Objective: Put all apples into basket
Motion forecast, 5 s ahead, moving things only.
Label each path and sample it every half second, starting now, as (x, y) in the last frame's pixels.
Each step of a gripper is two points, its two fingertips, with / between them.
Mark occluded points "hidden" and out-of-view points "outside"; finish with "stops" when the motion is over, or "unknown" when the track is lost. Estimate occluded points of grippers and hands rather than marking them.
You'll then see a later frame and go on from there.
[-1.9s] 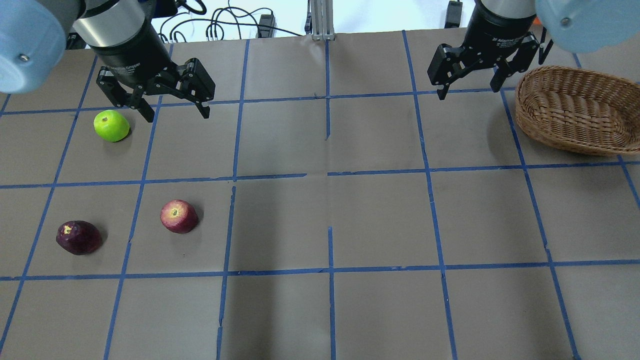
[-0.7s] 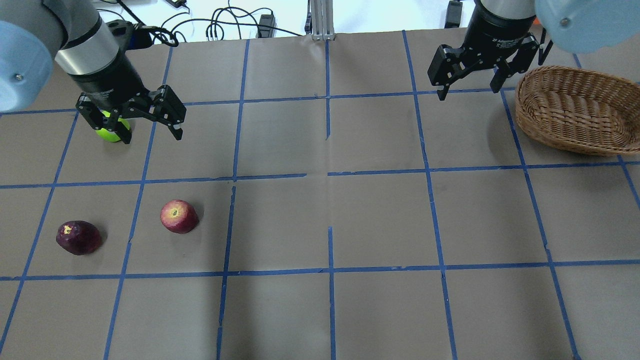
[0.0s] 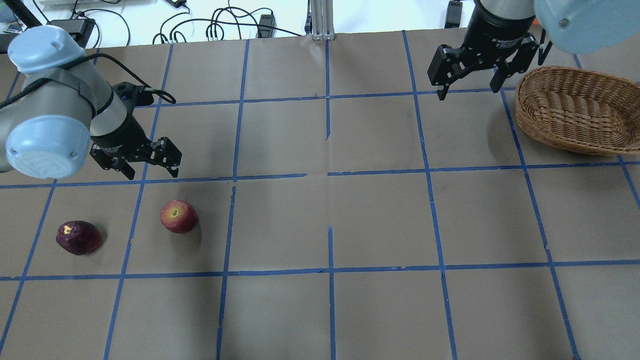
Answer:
red apple: (179, 216) (179, 216) (179, 216) (176, 206) (179, 173) (258, 152) (317, 164) (322, 169) stops
robot's left gripper: (138, 186)/(177, 184) (149, 205)/(186, 203) (158, 216)/(193, 214) (160, 213)/(188, 212) (161, 178)/(190, 171) (242, 156)/(268, 142) (303, 170)/(329, 158) (303, 171)/(335, 156) (263, 161)/(299, 148) (176, 174)/(218, 171) (101, 184)/(141, 187)
robot's right gripper: (441, 97)/(490, 90) (441, 97)/(490, 91) (441, 98)/(489, 91) (440, 98)/(489, 91) (441, 97)/(489, 91) (441, 98)/(490, 91) (443, 97)/(491, 91) (443, 98)/(492, 91) (437, 101)/(485, 95) (379, 123)/(421, 116) (312, 156)/(350, 150)

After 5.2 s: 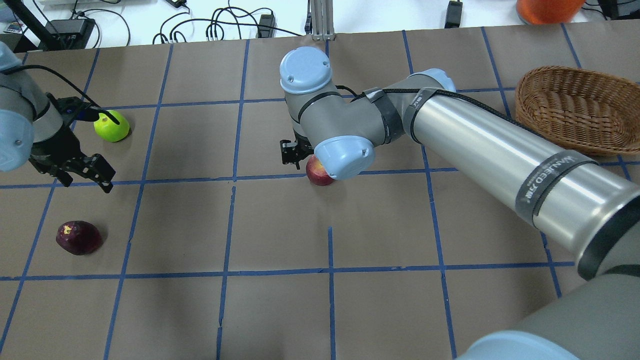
red apple: (322, 169) (322, 169) (327, 170) (335, 157) (417, 114) (561, 95) (622, 103) (622, 110) (619, 113) stops
dark purple apple: (79, 237) (79, 237) (79, 237) (79, 237) (76, 237) (72, 227) (107, 171) (225, 140) (280, 156) (321, 168) (321, 168)
robot's left gripper: (74, 184)/(111, 189) (39, 208)/(71, 216) (50, 218)/(80, 224) (66, 229)/(95, 232) (67, 236)/(96, 240) (60, 213)/(87, 216) (102, 163)/(133, 157) (224, 146)/(253, 133) (303, 172)/(328, 158) (302, 168)/(333, 151) (236, 141)/(271, 124)
robot's right gripper: (301, 165)/(337, 159) (306, 165)/(339, 158) (314, 172)/(346, 164) (323, 159)/(352, 152) (427, 110)/(459, 98) (576, 106)/(605, 88) (603, 113)/(627, 96) (607, 119)/(629, 103) (608, 113)/(634, 94) (612, 96)/outside (548, 80)/(580, 64)

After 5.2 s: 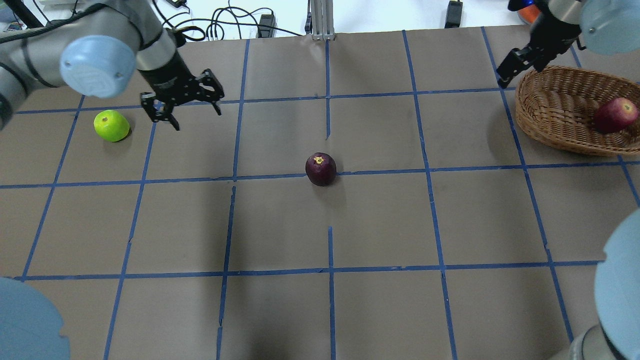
dark purple apple: (321, 168) (321, 168) (321, 168) (322, 168) (323, 169) (354, 137) (473, 101) (547, 108) (591, 115) stops
green apple: (112, 126) (112, 126) (112, 126) (112, 126) (112, 126) (110, 126) (105, 119) (173, 120) (252, 131) (313, 162) (326, 171)
robot's left gripper: (183, 128)/(220, 114) (92, 105)/(130, 101) (78, 102)/(110, 107) (90, 115)/(119, 120) (97, 120)/(125, 125) (97, 123)/(124, 127) (94, 120)/(123, 117) (133, 115)/(168, 106) (238, 137)/(272, 125) (297, 167)/(326, 153) (313, 180)/(344, 165)
robot's right gripper: (503, 85)/(537, 70) (382, 126)/(420, 117) (309, 162)/(348, 157) (303, 170)/(339, 168) (307, 171)/(339, 172) (338, 138)/(368, 139) (481, 103)/(513, 99) (570, 112)/(597, 100) (580, 121)/(605, 108) (576, 110)/(608, 96) (543, 99)/(578, 87)

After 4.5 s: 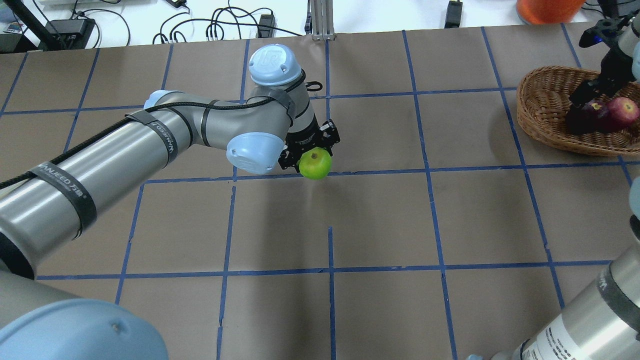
green apple: (315, 163) (327, 172) (331, 175) (331, 175) (331, 175) (329, 176) (357, 158) (412, 121) (472, 87) (550, 93) (559, 103)
robot's left gripper: (298, 168)/(327, 154) (313, 180)/(344, 164) (286, 161)/(322, 147) (212, 159)/(259, 152) (149, 147)/(200, 144) (143, 141)/(194, 138) stops
robot's right gripper: (575, 109)/(607, 95) (542, 99)/(576, 87) (508, 102)/(542, 92) (406, 114)/(442, 108) (318, 150)/(356, 148) (309, 176)/(344, 176) (315, 178)/(346, 179) (343, 137)/(374, 138) (457, 94)/(489, 89) (553, 107)/(581, 93) (553, 109)/(581, 94)

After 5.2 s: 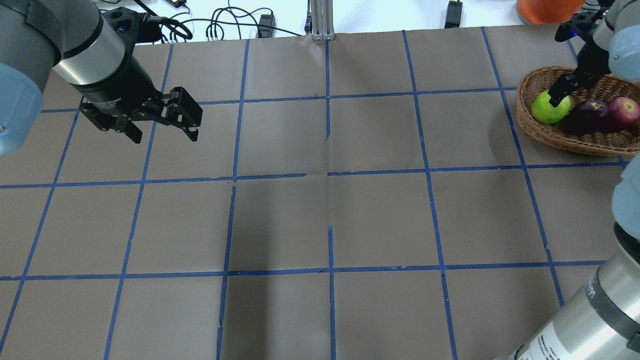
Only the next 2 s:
robot's right gripper: (554, 102)/(586, 87) (498, 85)/(534, 72) (432, 123)/(476, 113) (448, 123)/(494, 113) (439, 126)/(489, 118)

